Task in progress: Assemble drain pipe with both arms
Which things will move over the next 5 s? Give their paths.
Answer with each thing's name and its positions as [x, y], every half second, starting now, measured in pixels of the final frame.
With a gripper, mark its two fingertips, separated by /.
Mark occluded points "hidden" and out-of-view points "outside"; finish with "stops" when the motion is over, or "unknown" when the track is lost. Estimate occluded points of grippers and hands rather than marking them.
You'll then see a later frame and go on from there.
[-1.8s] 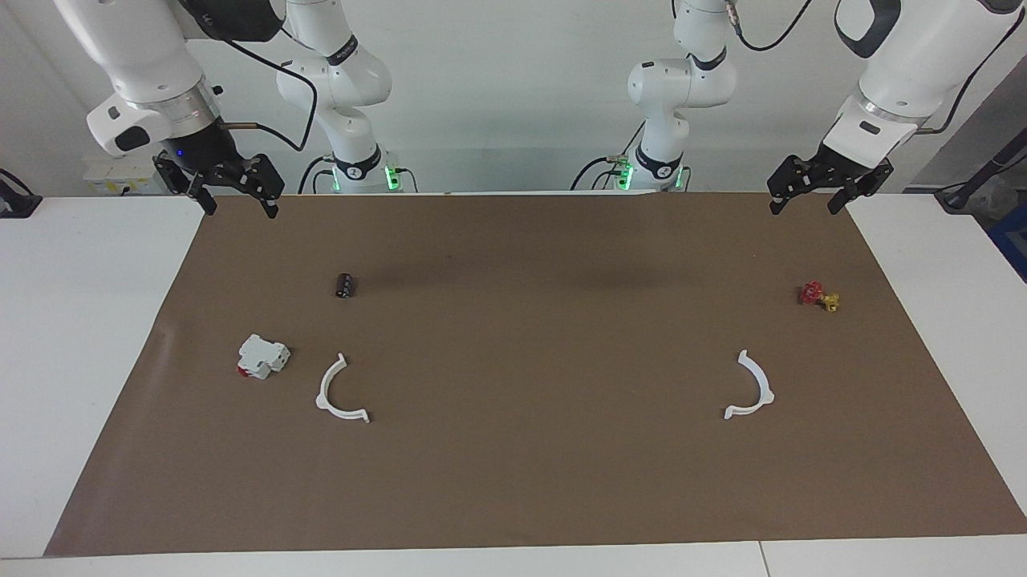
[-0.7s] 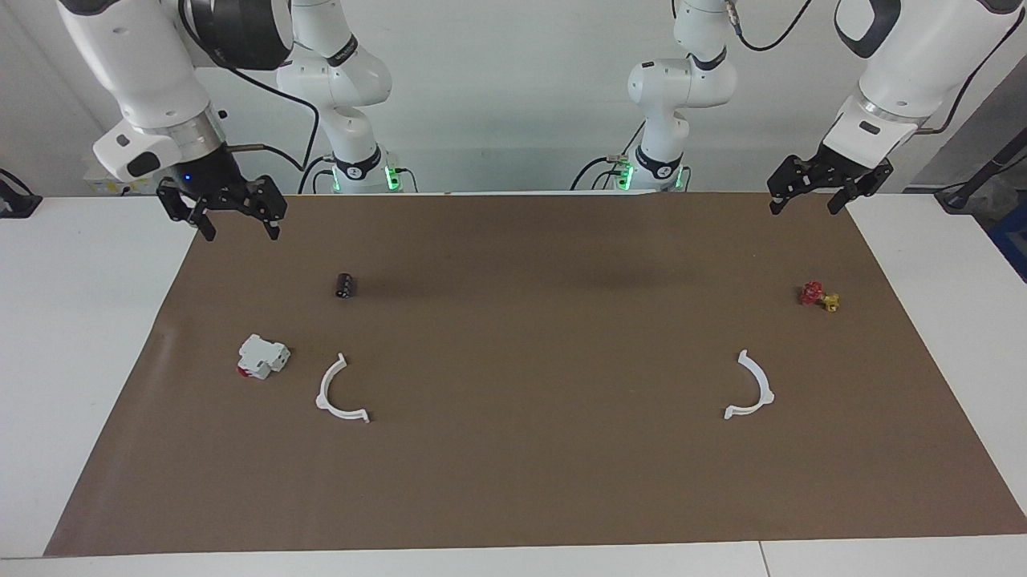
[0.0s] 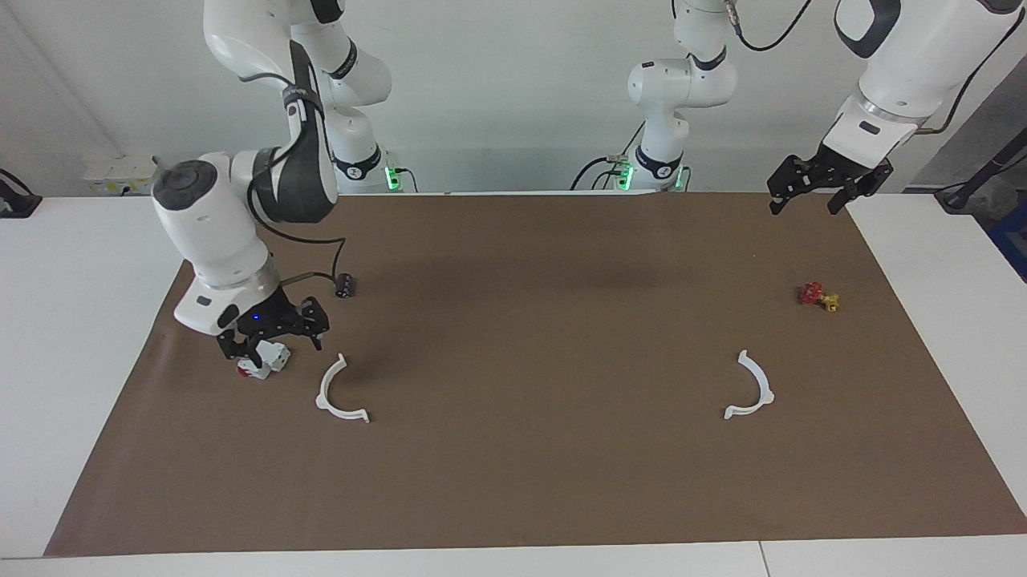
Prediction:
white half-ring pipe clamp: [340, 389] [340, 389] [342, 388] [359, 384] [418, 368] [488, 346] [502, 341] stops
robot's right gripper: [278, 384]/[329, 366] [300, 413]/[342, 391] [310, 412]/[339, 395] [323, 407]/[332, 402] [399, 379]/[409, 376] [473, 350]/[483, 349] [481, 346]/[491, 345] [481, 346]/[490, 345] [477, 346]/[496, 344] [457, 341]/[503, 337] [365, 326]/[417, 331]

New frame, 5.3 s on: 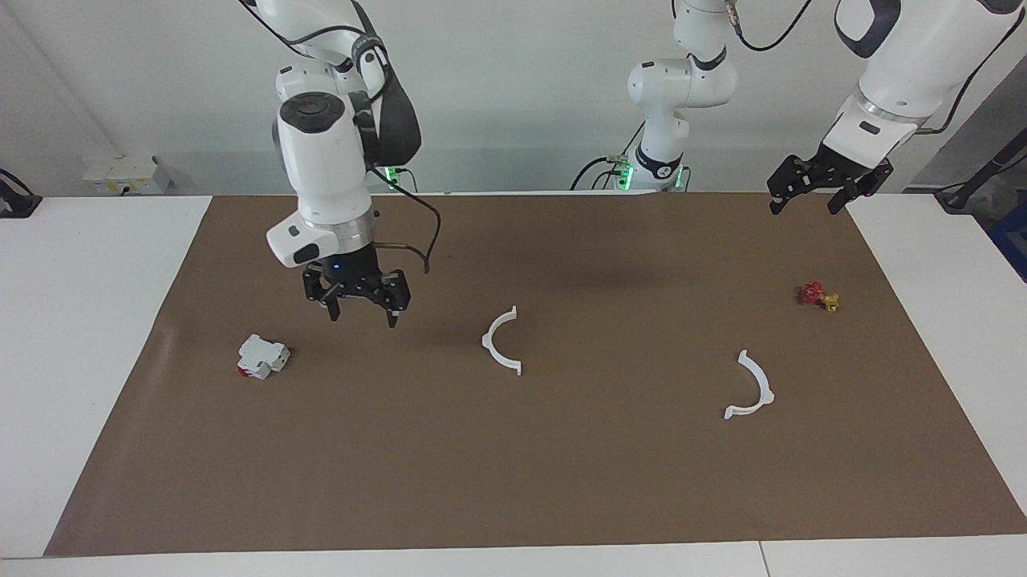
robot's left gripper: [779, 209]/[833, 208] [779, 209]/[833, 208] [776, 208]/[830, 207] [776, 217]/[825, 216] [771, 268]/[820, 270] [770, 337]/[816, 341] [754, 384]/[797, 390] [756, 397]/[798, 406] [754, 400]/[789, 410] [764, 402]/[774, 405] [757, 401]/[768, 404]
robot's right gripper: [313, 305]/[367, 311] [233, 222]/[293, 229] [229, 218]/[288, 223] [215, 204]/[274, 209] stops

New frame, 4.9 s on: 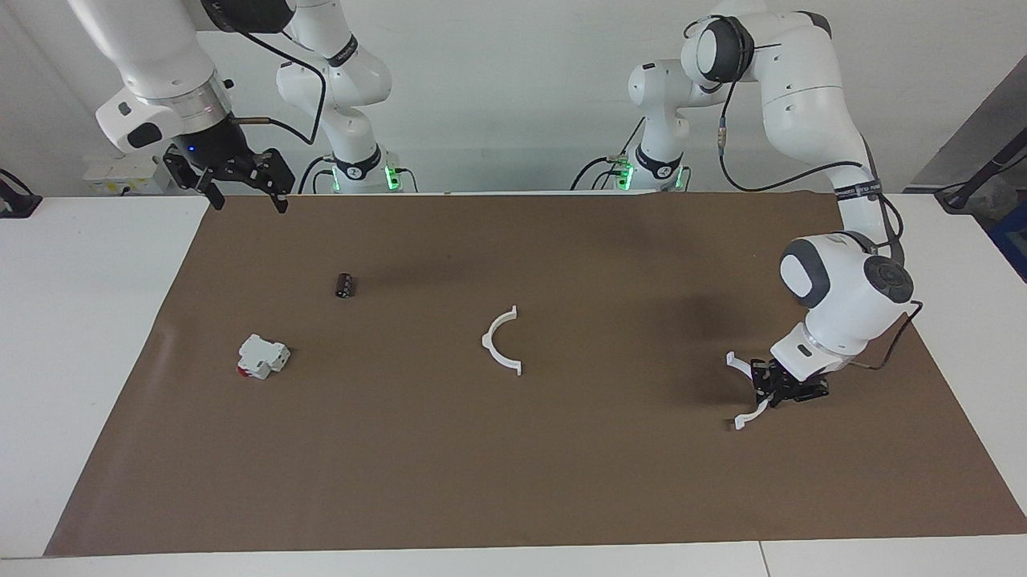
white half-ring pipe clamp: [751, 389] [693, 389] [623, 374] [565, 357] [549, 348] [544, 344] stops
robot's left gripper: [762, 401]/[772, 404] [706, 401]/[716, 403] [618, 384]/[628, 386] [567, 362]/[576, 364] [558, 354]/[567, 355] [553, 350]/[562, 352] stops

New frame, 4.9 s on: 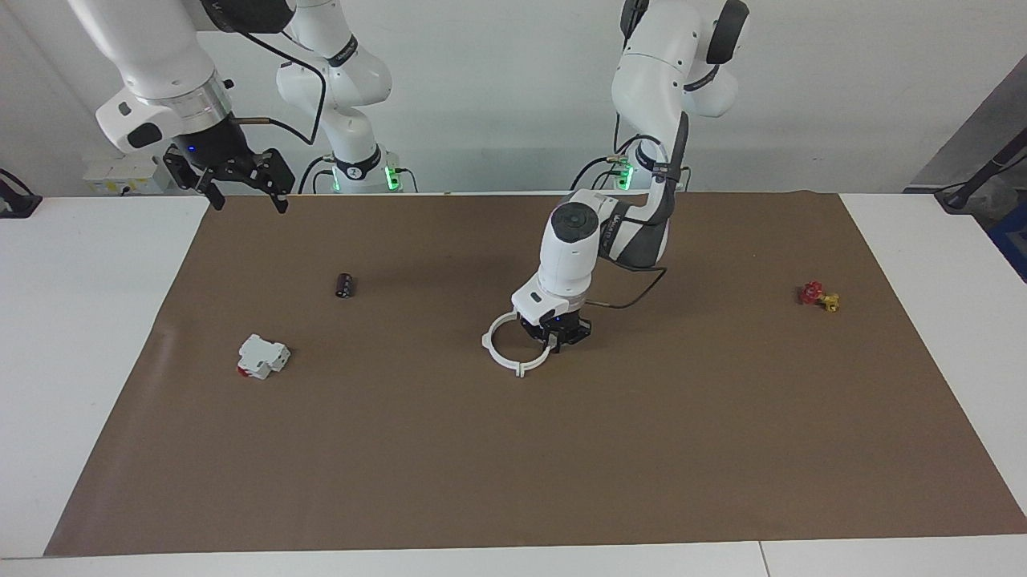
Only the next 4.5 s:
robot's left gripper: [546, 349]/[555, 351] [546, 350]/[555, 351] [546, 349]/[555, 351] [545, 350]/[555, 351] [544, 350]/[555, 351] [533, 347]/[566, 351] [533, 346]/[566, 350] [568, 319]/[615, 321] [671, 307]/[720, 306] [761, 276]/[813, 278]

